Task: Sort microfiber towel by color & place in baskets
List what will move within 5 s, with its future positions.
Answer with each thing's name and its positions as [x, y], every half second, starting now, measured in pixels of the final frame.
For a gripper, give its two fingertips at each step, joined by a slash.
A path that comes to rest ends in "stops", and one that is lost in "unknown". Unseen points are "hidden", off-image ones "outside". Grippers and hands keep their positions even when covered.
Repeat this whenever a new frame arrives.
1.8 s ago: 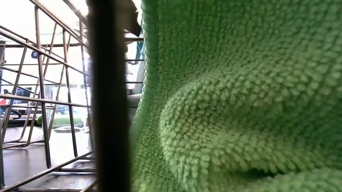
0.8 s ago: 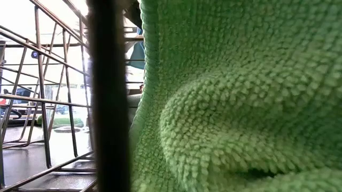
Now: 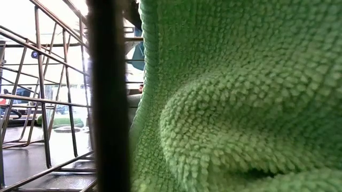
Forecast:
light blue-grey microfiber towel: [150, 56] [146, 55] [135, 54] [106, 44] [62, 24] [40, 52] [18, 79] [0, 101] hidden [3, 119] [2, 104]

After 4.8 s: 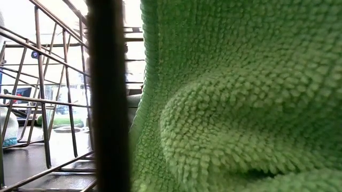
light blue-grey microfiber towel: [3, 115] [2, 88] [2, 96] [2, 115] stops

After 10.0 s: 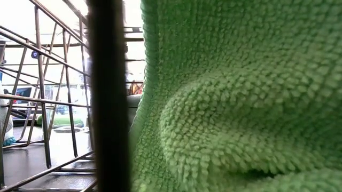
robot gripper: outside outside outside outside [29, 20]/[63, 18] [36, 30]/[67, 36] [42, 40]/[70, 53] [48, 53]/[74, 67] [53, 74]/[78, 76] [53, 101]/[80, 101] [52, 117]/[80, 117]

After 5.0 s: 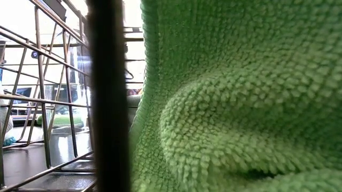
light blue-grey microfiber towel: [2, 115] [7, 107] stops
green microfiber towel: [60, 121] [60, 121] [60, 121] [59, 120] [90, 98] [121, 76] [135, 60] [138, 48] [141, 37] hidden hidden
metal wire basket: [19, 91] [29, 93] stops
robot gripper: [52, 117]/[80, 117] [53, 123]/[79, 123] [58, 123]/[75, 123] [63, 120]/[69, 120] [82, 82]/[90, 82] [102, 44]/[110, 44] outside outside outside outside outside

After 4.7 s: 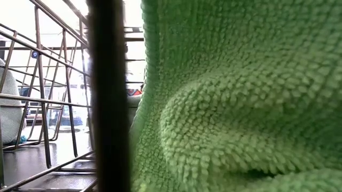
green microfiber towel: hidden hidden [108, 61] [98, 81] [96, 85] stops

